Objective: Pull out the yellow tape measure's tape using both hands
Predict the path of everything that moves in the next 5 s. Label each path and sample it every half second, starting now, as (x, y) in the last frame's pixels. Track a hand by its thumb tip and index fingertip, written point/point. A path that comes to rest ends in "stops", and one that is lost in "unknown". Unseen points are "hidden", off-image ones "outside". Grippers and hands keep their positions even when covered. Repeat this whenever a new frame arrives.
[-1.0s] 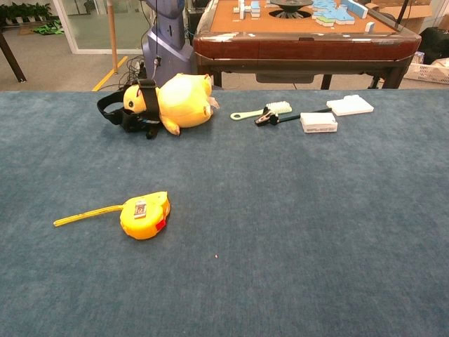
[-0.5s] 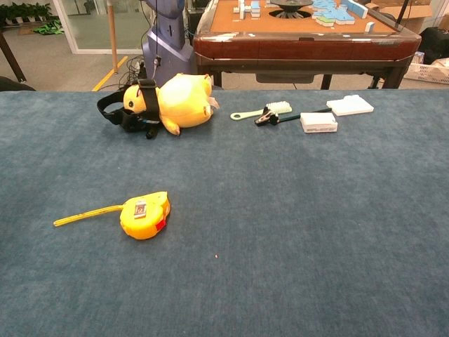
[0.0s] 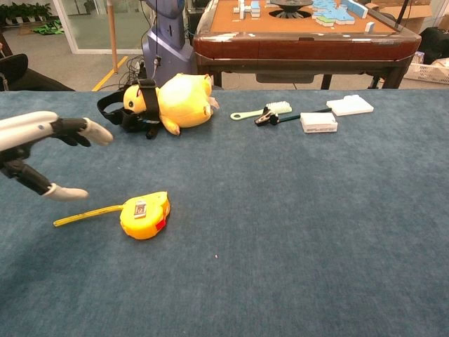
yellow tape measure: (145, 215) (145, 215) (145, 215) (148, 205) (147, 205) (149, 202) (150, 184) (165, 129) (188, 85) (195, 85) (200, 83)
left robot hand: (86, 194)/(111, 139) (127, 223)/(155, 154) (138, 239)/(163, 170) (135, 222)/(152, 162) (130, 224)/(145, 183) (136, 221)/(147, 183) (139, 202)/(147, 167) (153, 150)/(160, 115) (176, 110)/(181, 70) (185, 110)/(189, 69) (189, 108)/(193, 67)
right robot hand: outside outside outside outside outside outside outside (419, 98)/(395, 61) (307, 97)/(287, 64) (262, 83)/(249, 56) (242, 82)/(230, 56)

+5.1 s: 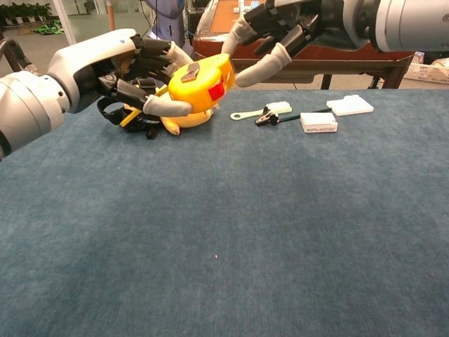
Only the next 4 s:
yellow tape measure: (201, 83) (199, 85) (194, 88) (187, 91) (179, 94) (155, 111) (127, 131) (116, 138) (116, 139)
left robot hand: (190, 108)/(194, 67) (188, 110)/(192, 70) (182, 112)/(187, 72) (176, 114)/(180, 74) (168, 116)/(172, 78) (144, 132)/(149, 97) (115, 153)/(122, 120) (103, 160)/(111, 126) (102, 162)/(112, 126)
right robot hand: (238, 81)/(226, 56) (233, 88)/(222, 60) (234, 88)/(227, 68) (241, 79)/(239, 70) (252, 64)/(248, 58) (290, 43)/(288, 35) (353, 14)/(350, 8) (395, 5)/(391, 0) (414, 6)/(409, 0)

